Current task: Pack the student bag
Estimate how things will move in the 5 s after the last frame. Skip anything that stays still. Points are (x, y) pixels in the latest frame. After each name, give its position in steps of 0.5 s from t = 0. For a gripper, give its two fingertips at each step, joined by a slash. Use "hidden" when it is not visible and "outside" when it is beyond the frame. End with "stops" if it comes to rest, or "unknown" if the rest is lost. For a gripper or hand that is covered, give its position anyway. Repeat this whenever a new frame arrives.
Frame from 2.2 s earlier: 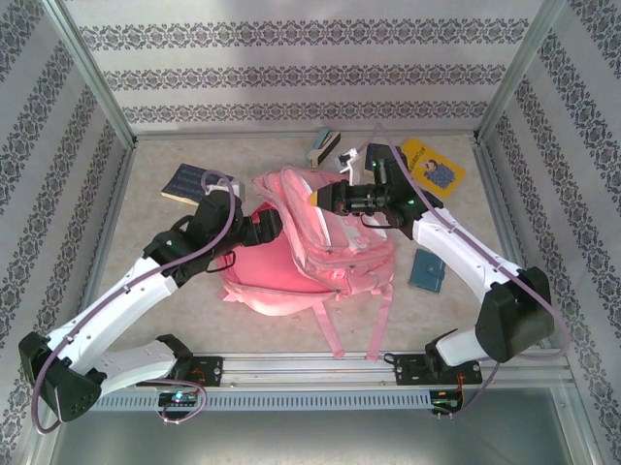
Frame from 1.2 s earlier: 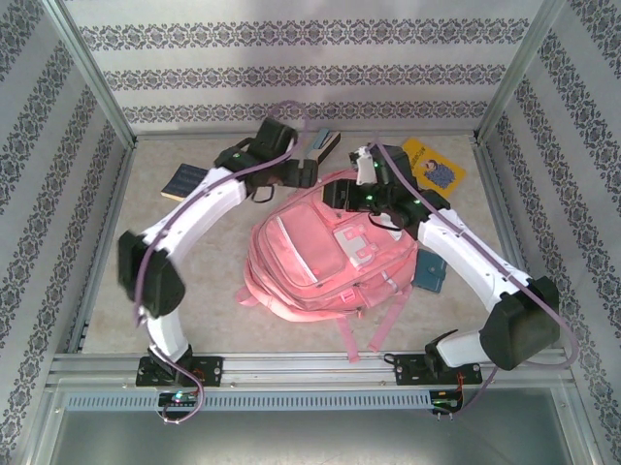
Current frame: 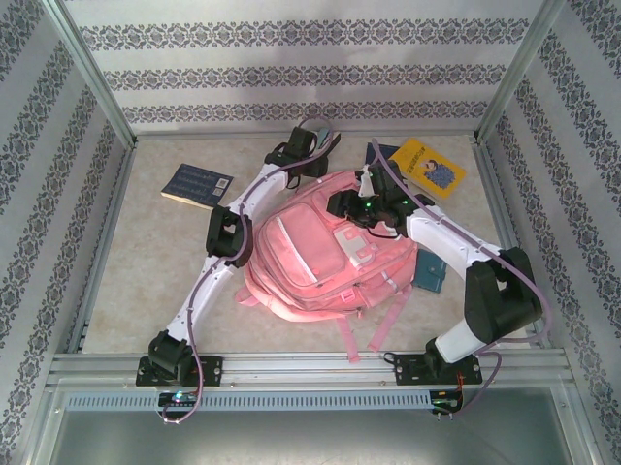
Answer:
robot's left gripper: (300, 162)/(320, 165) (305, 159)/(317, 161) (301, 163)/(310, 165) (293, 148)/(316, 150) (292, 146)/(315, 142) (299, 147)/(318, 138) (306, 145)/(322, 136) (315, 152)/(329, 145) (316, 170)/(328, 162) (315, 174)/(329, 165) (281, 147)/(299, 136)
robot's right gripper: (328, 208)/(341, 214) (329, 202)/(341, 209) (336, 201)/(348, 208) (339, 198)/(351, 205) (330, 126)/(338, 134) (336, 144)/(342, 153) (333, 141)/(338, 151) (335, 145)/(339, 152) (336, 160)/(340, 163) (334, 159)/(336, 160) (331, 150)/(332, 151)

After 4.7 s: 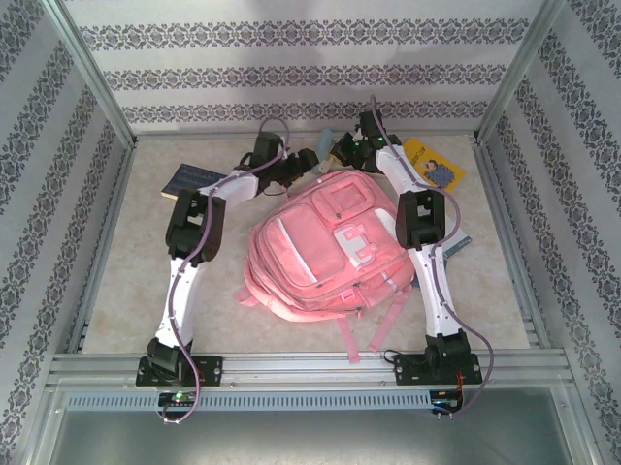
pink backpack: (330, 248) (330, 248) (330, 248) (330, 248) (322, 248) (308, 240) (328, 242) (328, 242) (328, 242) (329, 239) (331, 231)
light blue pencil case: (325, 151) (321, 142) (333, 133) (372, 179) (396, 222) (390, 228) (394, 228) (403, 230) (403, 231) (397, 233) (384, 239)
robot's left gripper: (302, 173)/(317, 162) (271, 144)/(292, 134) (258, 181)/(283, 175) (291, 198)/(316, 204) (290, 204)/(310, 206) (238, 229)/(257, 215) (272, 212)/(297, 216) (322, 240)/(331, 246) (330, 254)/(337, 259) (335, 261)/(335, 261) (341, 203)/(342, 203)
robot's right gripper: (333, 154)/(334, 156) (328, 145)/(330, 147) (344, 135)/(345, 137) (386, 177)/(388, 179) (408, 229)/(410, 231) (392, 231)/(394, 232) (408, 228)/(410, 229) (414, 232)/(416, 234) (413, 232)/(415, 234) (413, 232)/(415, 233) (425, 235)/(427, 237)

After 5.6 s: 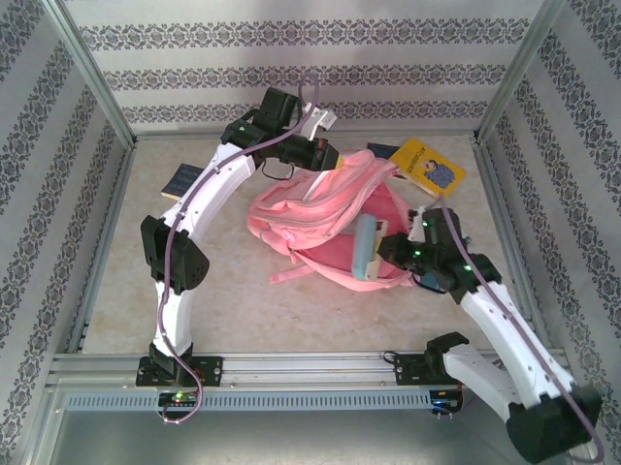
pink backpack: (333, 221) (325, 215) (319, 212) (324, 219) (324, 223) (315, 222) (308, 222) stops
light blue pencil case: (369, 247) (330, 229) (299, 215) hidden hidden hidden hidden (322, 223) stops
teal wallet: (428, 270) (428, 270) (428, 270) (428, 270) (428, 270) (428, 270) (428, 270) (429, 271) (429, 271) (426, 271) (404, 252)
robot's left gripper: (340, 163)/(341, 163) (345, 167)/(345, 167) (335, 160)/(335, 160) (335, 160)/(335, 160) (325, 181)/(325, 181) (318, 193)/(318, 193) (318, 193)/(318, 193) (315, 191)/(316, 191) (314, 189)/(314, 189) (313, 186)/(313, 186) (309, 174)/(310, 174)
robot's right gripper: (378, 247)/(380, 248) (332, 229)/(334, 230) (292, 201)/(304, 212) (305, 204)/(324, 213) (347, 209)/(366, 210) (401, 221)/(428, 237) (420, 258)/(444, 273) (413, 259)/(434, 269) (416, 262)/(426, 266) (419, 258)/(420, 258) (415, 242)/(415, 243)

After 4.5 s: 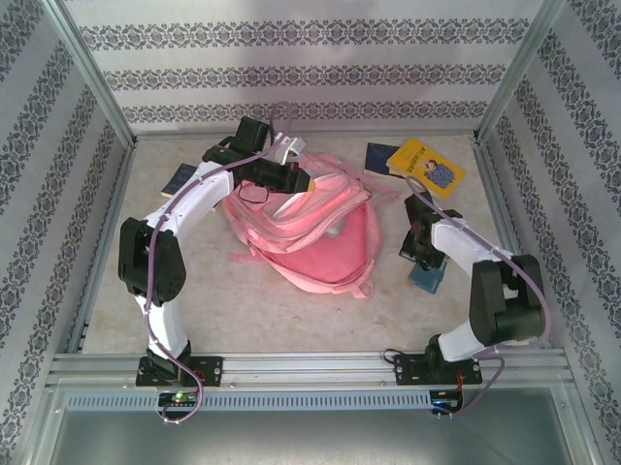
pink backpack: (306, 221) (306, 220) (306, 220) (310, 219) (310, 214) (311, 215) (307, 226) (301, 233) stops
light blue pencil case: (325, 222) (321, 219) (318, 217) (315, 216) (313, 213) (319, 213) hidden hidden hidden hidden hidden
teal wallet: (428, 272) (405, 253) (385, 236) hidden hidden hidden hidden hidden hidden hidden hidden
white notebook with gray edges: hidden hidden hidden (441, 232) (441, 232) (441, 232) (441, 232) (441, 232) (435, 231) (423, 230) (420, 231)
robot's left gripper: (313, 187)/(313, 187) (310, 174)/(310, 174) (308, 163)/(308, 163) (312, 159)/(313, 159) (314, 154)/(315, 154) (311, 153)/(312, 153) (332, 203)/(333, 203) (319, 244)/(325, 245) (312, 214)/(328, 221) (327, 181)/(345, 184) (364, 208)/(383, 208)
robot's right gripper: (420, 259)/(420, 260) (415, 243)/(416, 244) (382, 226)/(382, 226) (333, 203)/(333, 204) (289, 186)/(298, 200) (312, 199)/(331, 208) (413, 205)/(435, 219) (417, 185)/(432, 199) (413, 202)/(427, 216) (398, 212)/(407, 227) (427, 191)/(442, 212)

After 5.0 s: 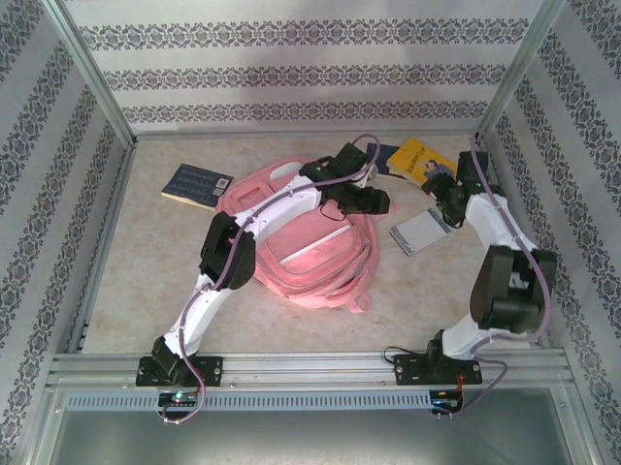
pink backpack: (300, 232) (300, 232) (300, 232) (300, 232) (298, 232) (294, 231) (291, 231) (288, 231) stops
white notebook with gray edges: (420, 232) (421, 232) (414, 234) (408, 231) (402, 225) (394, 219) (389, 217) (387, 219) (386, 222) (385, 221) (384, 217)
robot's left gripper: (365, 210)/(385, 210) (387, 236)/(408, 231) (383, 240)/(404, 233) (380, 234)/(399, 228) (379, 232)/(390, 228) (374, 227)/(383, 223) (377, 229)/(383, 226) (379, 233)/(384, 231) (385, 222)/(390, 220) (389, 221)/(389, 221) (392, 217)/(392, 217)
robot's right gripper: (429, 190)/(445, 210) (426, 198)/(444, 216) (422, 219)/(437, 238) (420, 225)/(433, 244) (419, 215)/(427, 231) (411, 204)/(416, 219) (404, 208)/(409, 221) (404, 220)/(411, 236) (402, 229)/(411, 249) (405, 228)/(413, 249) (405, 221)/(410, 242)

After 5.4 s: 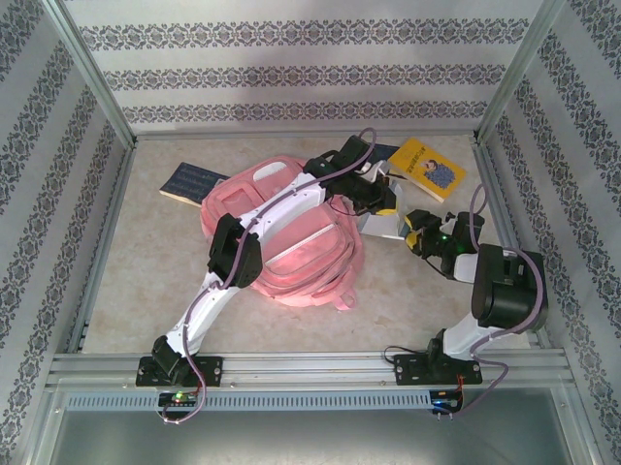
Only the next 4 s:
white notebook with gray edges: (383, 214) (387, 219) (389, 209) (362, 189) (342, 192) (333, 197) (332, 204) (332, 212) (343, 211)
robot's left gripper: (395, 210)/(396, 210) (391, 216)/(394, 215) (344, 194)/(364, 189) (321, 194)/(345, 189) (304, 211)/(326, 213) (320, 208)/(329, 212) (319, 206)/(319, 207) (317, 212)/(318, 213) (314, 212)/(319, 218)
robot's right gripper: (405, 216)/(405, 231) (406, 221)/(405, 224) (420, 212)/(421, 215) (385, 180)/(387, 181) (368, 186)/(369, 187) (362, 189)/(362, 189) (363, 198)/(363, 198) (342, 215)/(342, 215) (340, 219)/(341, 219)

